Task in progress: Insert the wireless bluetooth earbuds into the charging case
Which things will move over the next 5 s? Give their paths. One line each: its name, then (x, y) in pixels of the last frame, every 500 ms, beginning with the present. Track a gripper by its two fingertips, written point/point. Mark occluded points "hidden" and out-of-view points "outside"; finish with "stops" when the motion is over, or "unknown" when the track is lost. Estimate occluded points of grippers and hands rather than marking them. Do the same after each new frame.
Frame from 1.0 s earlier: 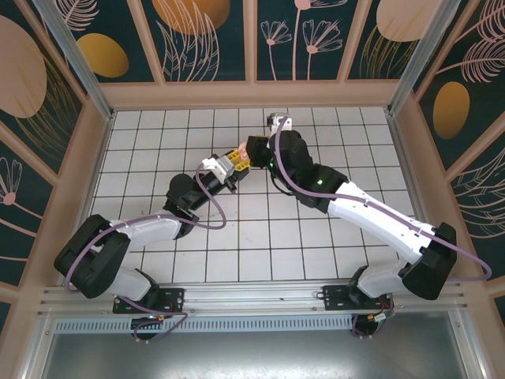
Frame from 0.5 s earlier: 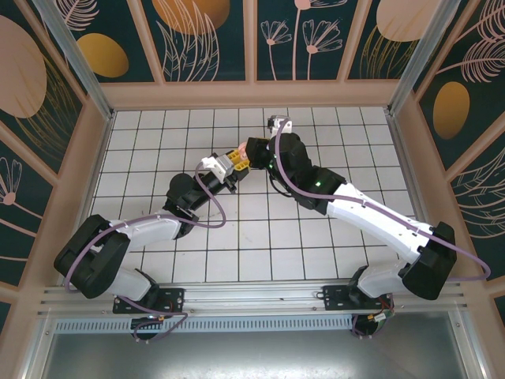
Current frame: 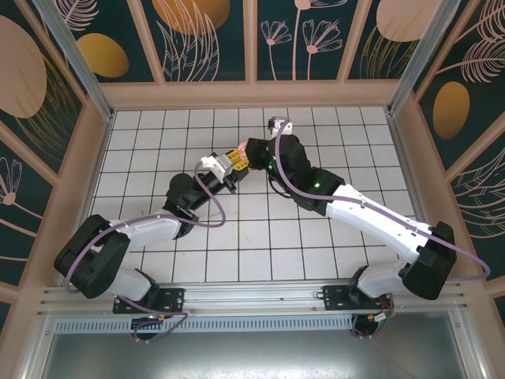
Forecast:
round pink charging case: (245, 149) (245, 149) (245, 149) (244, 149) (243, 148) (248, 158) (253, 167) (256, 171) (258, 171) (262, 183) (261, 186)
robot's left gripper: (247, 153)/(251, 157) (247, 154)/(250, 158) (247, 155)/(251, 159) (246, 153)/(250, 157) (247, 152)/(250, 156) (251, 164)/(254, 168) (254, 169)/(256, 173) (257, 166)/(260, 170) (259, 174)/(261, 176) (263, 184)/(266, 184) (257, 186)/(264, 185)
robot's right gripper: (251, 141)/(255, 141) (249, 143)/(253, 143) (249, 145)/(253, 145) (245, 142)/(257, 142) (252, 136)/(269, 138) (262, 135)/(275, 137) (252, 148)/(256, 148) (279, 161)/(283, 161) (298, 186)/(305, 189) (297, 185)/(308, 189) (297, 183)/(309, 188)

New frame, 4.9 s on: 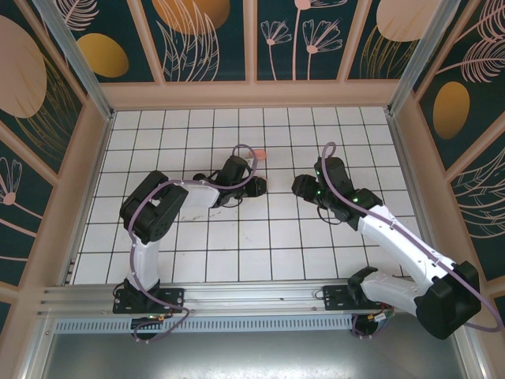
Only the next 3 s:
robot's left gripper: (260, 186)/(264, 186) (239, 177)/(254, 177) (208, 139)/(235, 142) (151, 149)/(184, 149) (129, 175)/(160, 170) (136, 178)/(165, 174) (135, 170)/(164, 167)
robot's right gripper: (297, 184)/(309, 188) (299, 177)/(315, 183) (312, 158)/(339, 167) (360, 153)/(386, 168) (353, 165)/(380, 175) (348, 168)/(375, 175) (343, 169)/(370, 173)

